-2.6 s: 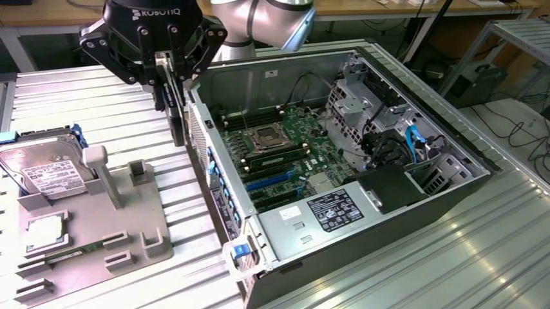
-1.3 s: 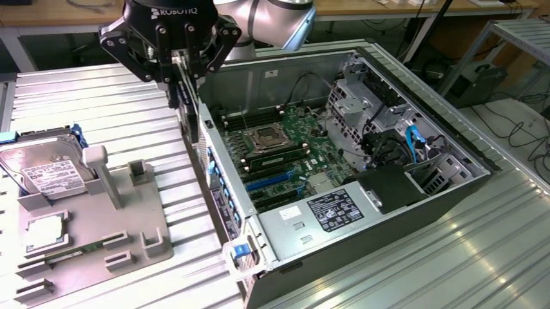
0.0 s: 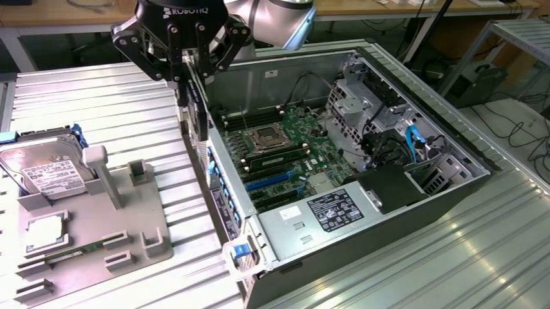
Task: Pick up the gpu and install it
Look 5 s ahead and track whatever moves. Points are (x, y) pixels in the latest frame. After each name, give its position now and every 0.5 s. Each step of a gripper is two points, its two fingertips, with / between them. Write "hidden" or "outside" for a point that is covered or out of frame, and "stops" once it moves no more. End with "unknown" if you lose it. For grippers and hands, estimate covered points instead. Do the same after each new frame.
graphics card with black fan: (196, 97) (201, 96) (205, 95) (210, 94) (216, 93) (222, 92) (229, 91) (238, 90) (247, 89) (254, 87) (262, 86)
gripper: (200, 100)/(186, 102) (204, 99)/(189, 102) (209, 98)/(194, 101) (213, 97)/(199, 100) (218, 96)/(204, 99) (225, 95)/(211, 98) (232, 94)/(218, 97) (238, 93)/(225, 96) (246, 92)/(233, 94) (253, 91)/(241, 93) (261, 89)/(248, 92)

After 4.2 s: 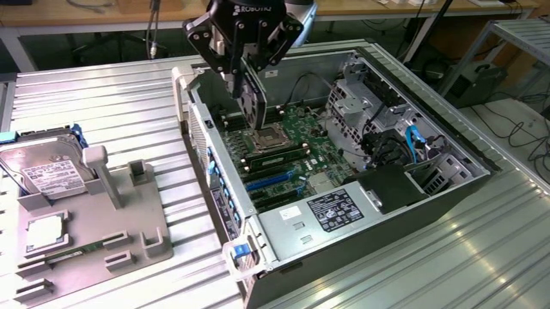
graphics card with black fan: (249, 88) (257, 87) (264, 85) (270, 84) (276, 83) (282, 82) (288, 80) (295, 79) (303, 77) (310, 76) (318, 75)
gripper: (249, 91)/(236, 94) (256, 90)/(243, 92) (263, 89)/(251, 91) (269, 88)/(257, 90) (274, 87)/(262, 89) (280, 86)/(268, 88) (285, 85)/(274, 87) (292, 84)/(281, 86) (300, 83)/(289, 85) (308, 81)/(297, 83) (316, 80)/(305, 82)

